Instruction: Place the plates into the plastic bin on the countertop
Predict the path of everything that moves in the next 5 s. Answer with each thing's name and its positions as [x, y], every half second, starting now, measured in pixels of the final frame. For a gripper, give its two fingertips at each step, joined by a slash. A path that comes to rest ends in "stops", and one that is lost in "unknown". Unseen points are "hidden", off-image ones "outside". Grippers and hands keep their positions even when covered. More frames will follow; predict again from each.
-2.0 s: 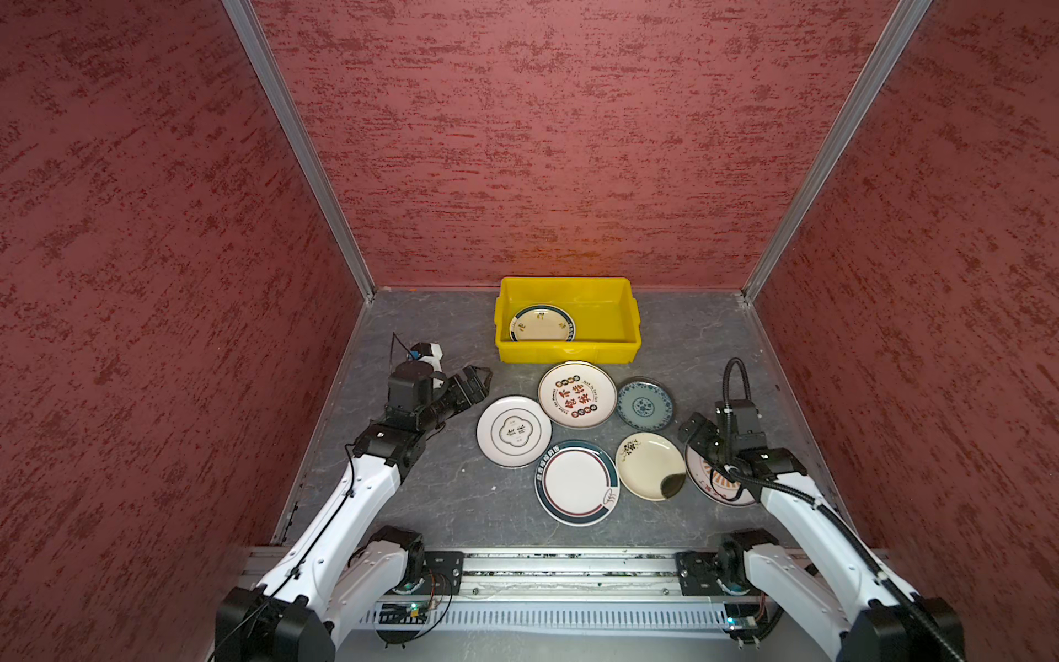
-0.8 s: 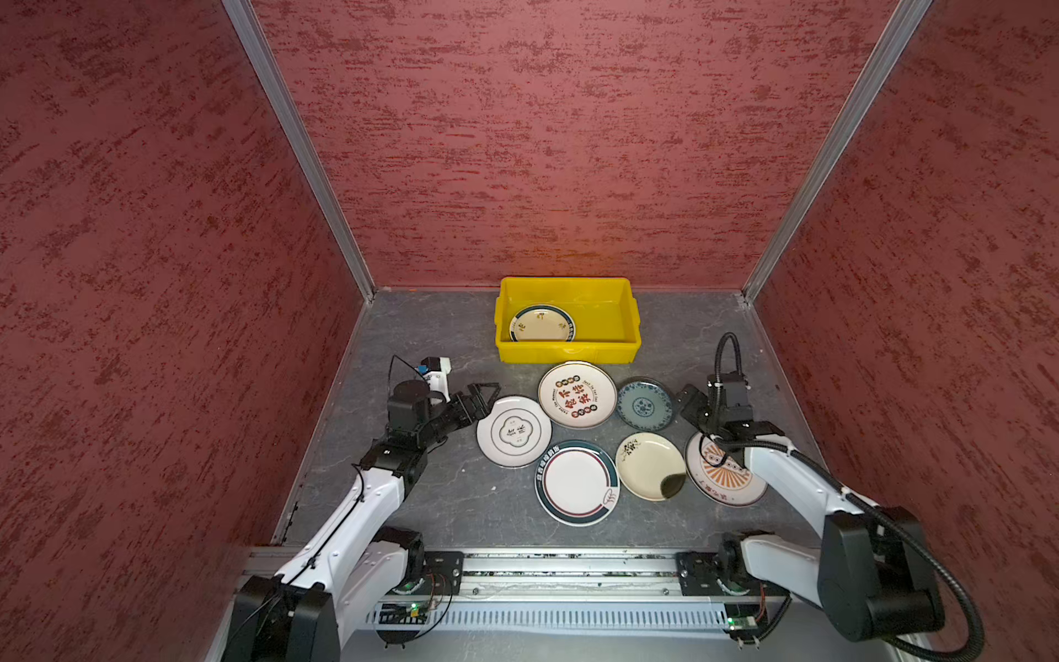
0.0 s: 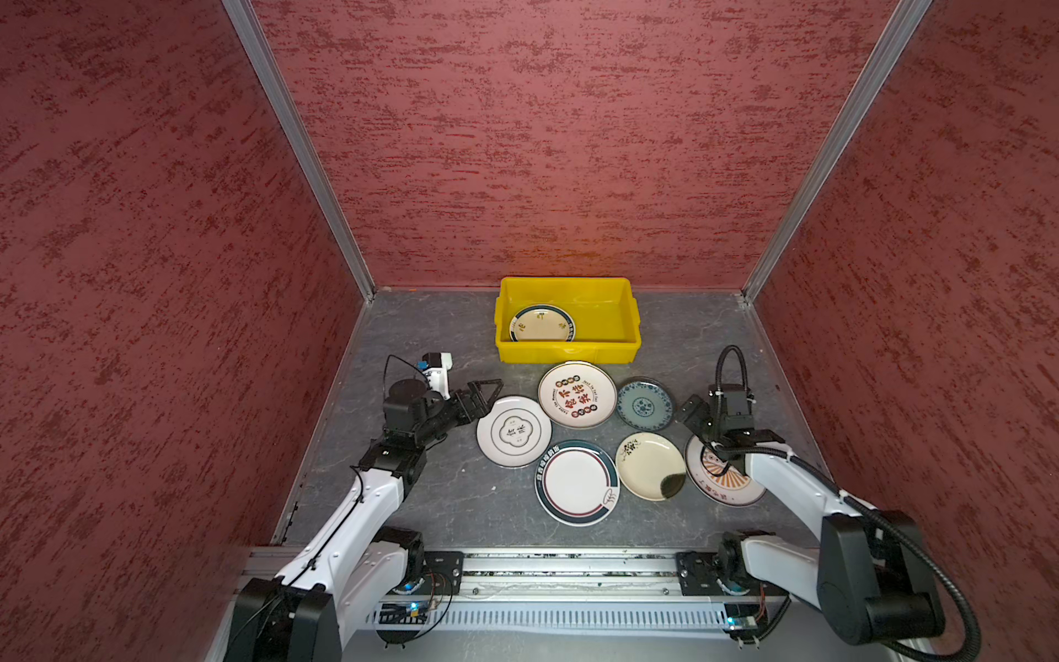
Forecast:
orange sunburst plate: [726, 468] [725, 458] [715, 434] [716, 412] [718, 409] [717, 406] [718, 405] [718, 404] [714, 398] stops
robot's right gripper: [683, 407]/[712, 436] [679, 402]/[707, 430] [671, 380]/[697, 406] [664, 361]/[689, 386] [667, 356]/[691, 380] [714, 381]/[736, 412] [724, 413]/[737, 445] [723, 411]/[730, 436] [725, 422]/[727, 429] stops

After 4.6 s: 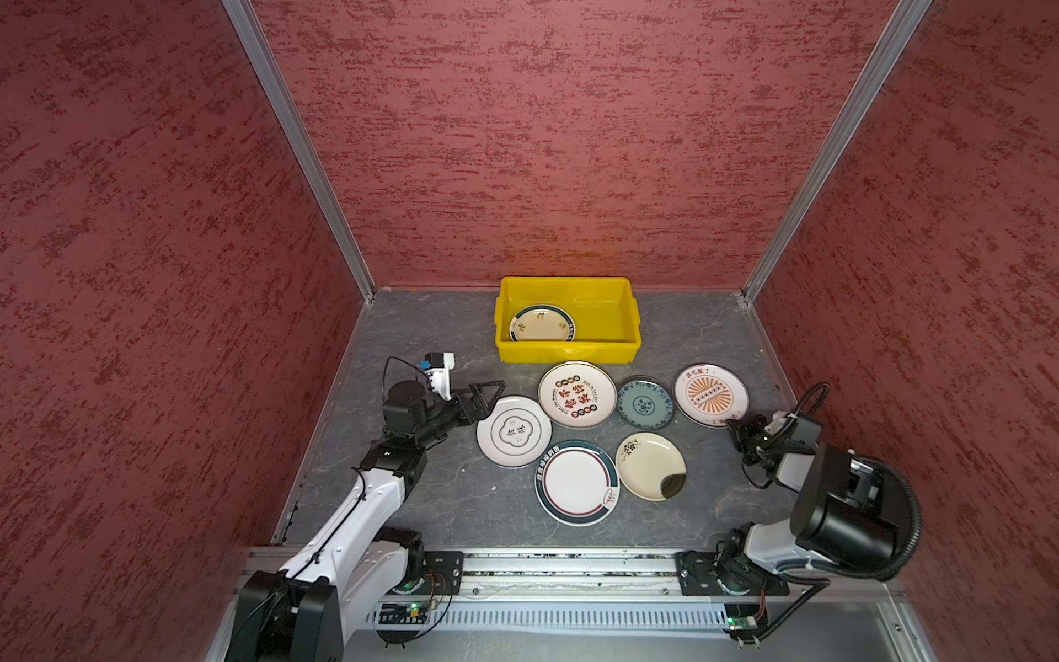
orange sunburst plate: [712, 394] [712, 394] [717, 393] [717, 384] [713, 370] [686, 357] [649, 340] [611, 325] [579, 315] [558, 312] [546, 315]
robot's left gripper: [480, 390]/[503, 384] [480, 389]/[503, 384] [484, 392]/[507, 387] [496, 398]/[518, 393] stops
robot's right gripper: [728, 420]/[728, 422] [729, 420]/[729, 421] [737, 420]/[738, 421] [739, 408]/[739, 409] [734, 398]/[735, 399] [711, 384]/[712, 385] [674, 369]/[675, 370] [642, 328]/[643, 329] [608, 324]/[609, 325] [585, 318]/[586, 319] [574, 318]/[575, 319]

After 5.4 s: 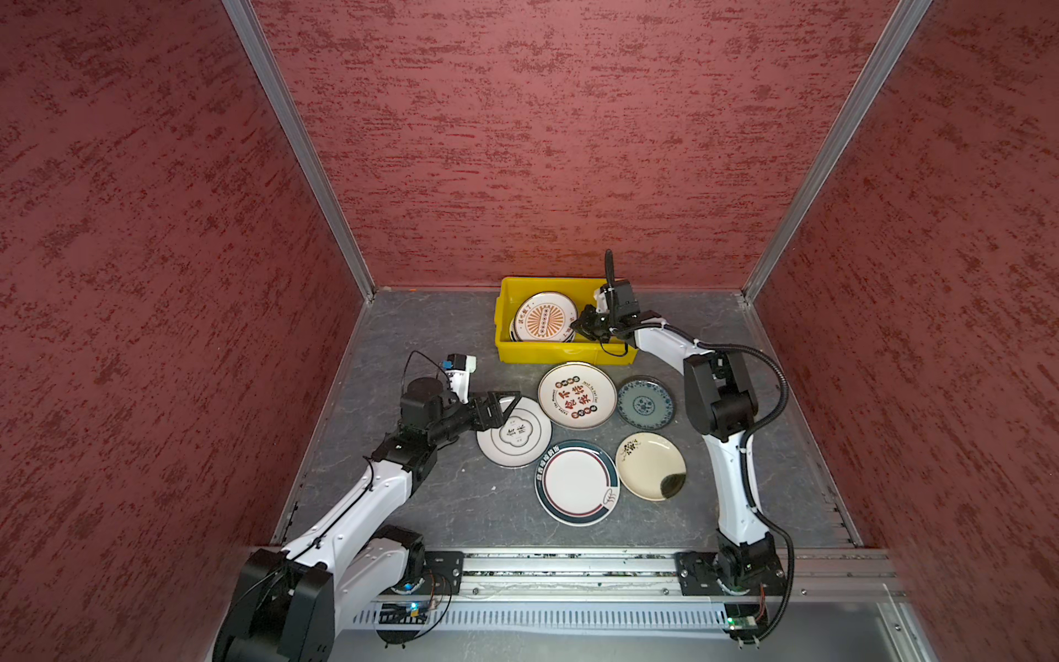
robot's left gripper: [494, 395]/[520, 395] [494, 396]/[520, 396] [493, 397]/[519, 396] [490, 397]/[518, 396] [486, 398]/[514, 395] [471, 399]/[501, 389] [461, 425]/[490, 406] [461, 438]/[487, 418] [470, 441]/[488, 425] [477, 437]/[492, 425] [479, 434]/[488, 427]
robot's right gripper: [573, 324]/[574, 324] [567, 316]/[581, 326] [582, 292]/[602, 304] [601, 313]/[622, 325] [626, 372]/[647, 386] [634, 398]/[658, 413] [636, 399]/[661, 412] [616, 398]/[635, 409] [616, 396]/[635, 407] stops

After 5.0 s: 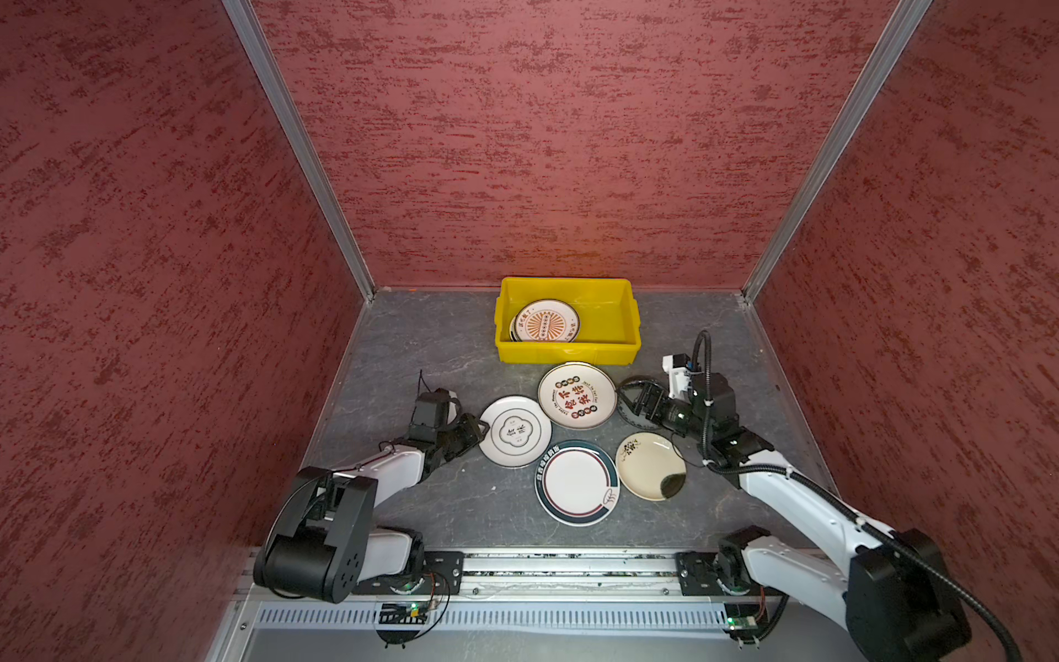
white plate with thin black rim: [515, 430] [515, 430] [514, 429] [513, 425] [502, 420] [495, 417] [492, 414] [493, 396] [500, 385] [517, 379] [543, 361]
robot's left gripper: [479, 434]/[489, 427] [480, 434]/[485, 430] [477, 428]/[480, 427] [478, 426]/[479, 425] [466, 424]/[467, 423] [459, 424]/[460, 423] [458, 419]/[459, 418] [457, 402]/[458, 402] [463, 393]/[463, 392] [479, 380]/[480, 379] [507, 357]/[508, 357]

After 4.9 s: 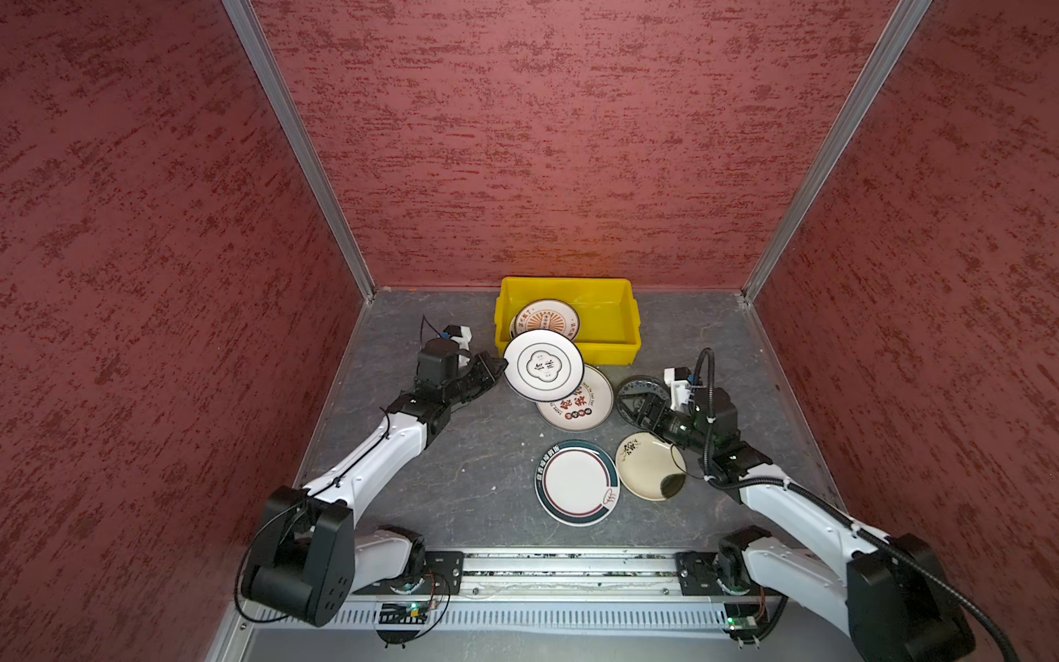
white plate with thin black rim: [543, 366] [548, 331] [547, 322] stops
robot's left gripper: [505, 363]/[506, 362] [516, 326]/[517, 326] [510, 311]/[510, 310] [511, 310]/[512, 309] [510, 313]/[537, 300] [506, 304]/[539, 296] [486, 346]/[521, 339] [492, 370]/[525, 369] [502, 379]/[532, 380] stops
robot's right gripper: [617, 398]/[633, 410] [620, 402]/[635, 414] [626, 404]/[640, 415] [628, 411]/[644, 422] [628, 414]/[645, 425] [639, 423]/[661, 438] [658, 426]/[685, 444] [666, 432]/[695, 453] [657, 446]/[682, 465] [655, 455]/[675, 468] [656, 460]/[670, 470]

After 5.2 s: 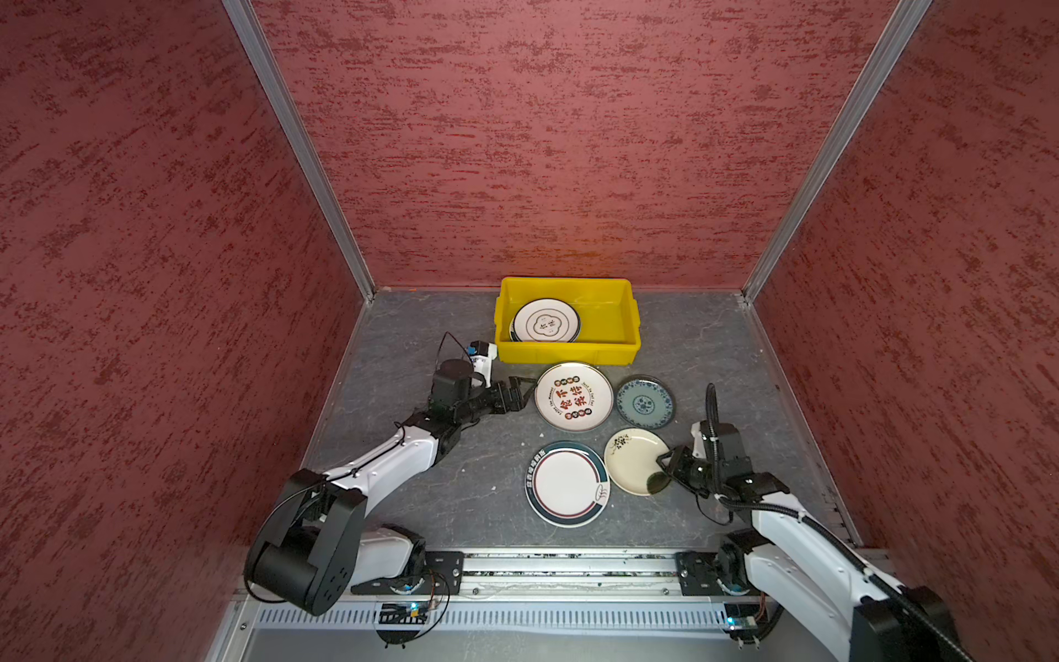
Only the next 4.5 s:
cream plate with dark patch: [639, 462] [637, 460] [638, 457] [638, 454] [638, 449] [635, 433] [626, 404] [603, 347] [564, 321] [549, 316]
robot's left gripper: [508, 385]/[536, 383] [508, 385]/[536, 383] [509, 385]/[537, 384] [510, 385]/[537, 384] [507, 383]/[534, 381] [499, 385]/[525, 379] [491, 384]/[515, 377] [487, 382]/[511, 374] [482, 383]/[506, 374] [479, 383]/[503, 374]
robot's right gripper: [657, 460]/[668, 468] [659, 461]/[667, 467] [662, 461]/[663, 462] [667, 461]/[668, 462] [669, 459]/[670, 459] [665, 438]/[666, 439] [657, 415]/[658, 415] [632, 344]/[633, 344] [592, 320]/[593, 321] [574, 313]/[575, 314]

